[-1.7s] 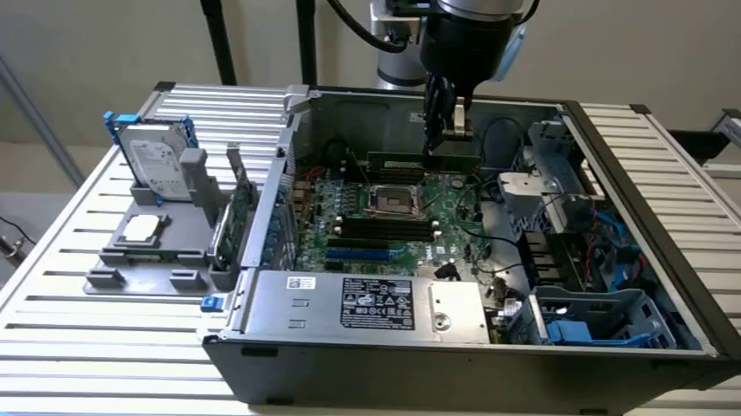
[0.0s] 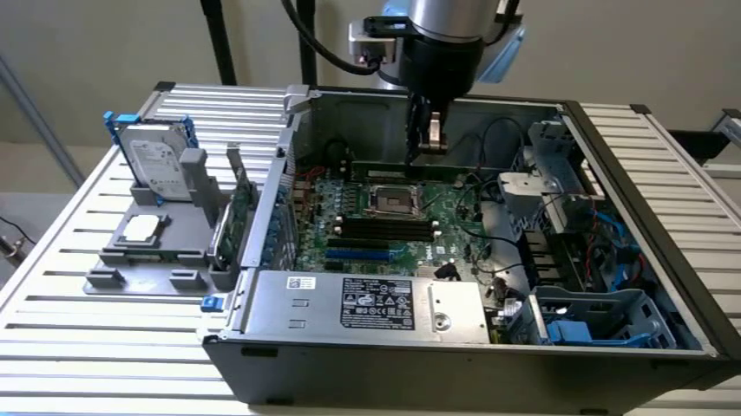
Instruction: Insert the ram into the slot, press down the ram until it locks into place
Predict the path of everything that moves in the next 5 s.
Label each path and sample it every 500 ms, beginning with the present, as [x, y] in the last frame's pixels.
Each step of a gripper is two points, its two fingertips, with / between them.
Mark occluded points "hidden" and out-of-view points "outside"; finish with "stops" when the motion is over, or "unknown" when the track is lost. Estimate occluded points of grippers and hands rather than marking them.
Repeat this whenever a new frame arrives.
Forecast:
green RAM stick: [408, 172] [403, 177] [402, 182] [401, 188] [398, 196] [395, 202] [393, 207] [392, 212] [391, 215] stops
black robot gripper: [408, 166]/[409, 163] [405, 172]/[406, 168] [403, 176]/[405, 173] [402, 183]/[403, 179] [401, 192]/[402, 188] [398, 198]/[399, 194] [395, 203]/[396, 200] [394, 208]/[395, 205] [393, 212]/[394, 208] stops

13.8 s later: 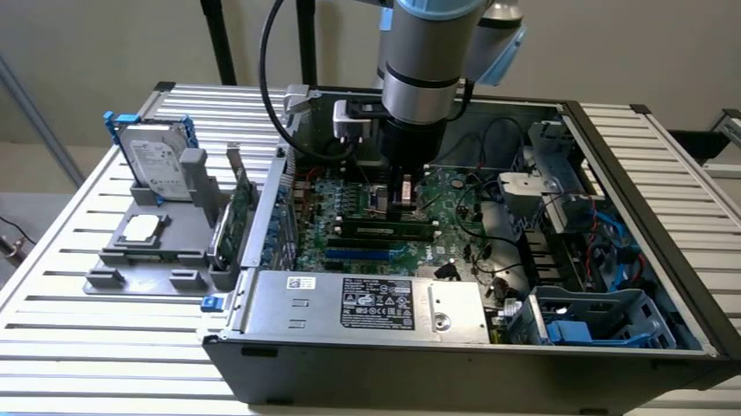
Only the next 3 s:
black robot gripper: [389, 214]/[390, 211] [388, 216]/[390, 214] [388, 219]/[389, 217] [388, 215]/[389, 213] [389, 210]/[390, 207] [389, 204]/[391, 202] [390, 199]/[391, 196]

